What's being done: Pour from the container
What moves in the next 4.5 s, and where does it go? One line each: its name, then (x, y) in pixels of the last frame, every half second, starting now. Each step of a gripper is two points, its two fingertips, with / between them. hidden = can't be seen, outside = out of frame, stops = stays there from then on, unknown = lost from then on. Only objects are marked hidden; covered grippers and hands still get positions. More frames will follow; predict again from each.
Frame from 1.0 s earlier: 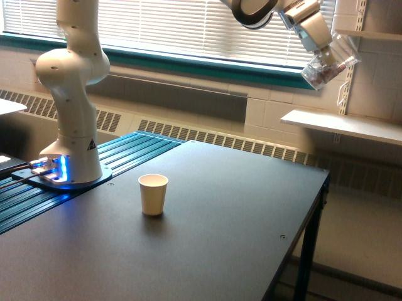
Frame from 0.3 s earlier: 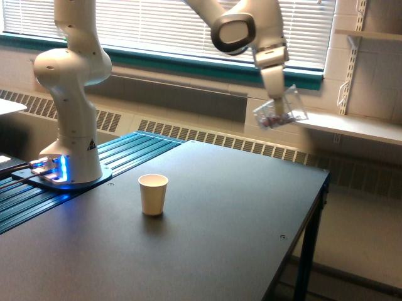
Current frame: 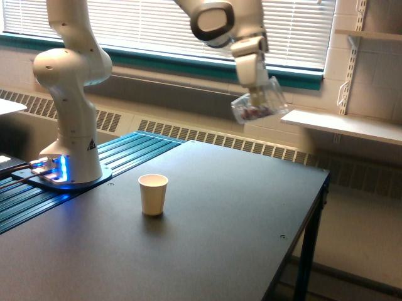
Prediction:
clear plastic container: (259, 102) (222, 112) (200, 103) (178, 113) (169, 118) (158, 124) (152, 128) (147, 132) (153, 139) (155, 139)
small wrapped candy: (258, 113) (220, 121) (197, 113) (175, 120) (168, 124) (158, 128) (152, 134) (147, 139) (163, 161) (207, 192)
gripper: (262, 105)/(262, 105) (224, 112)/(225, 112) (198, 105)/(200, 105) (173, 114)/(176, 114) (167, 118)/(170, 117) (153, 121)/(156, 121) (142, 122)/(145, 122) (142, 128)/(145, 128) (147, 135)/(150, 134) (149, 135)/(152, 135)

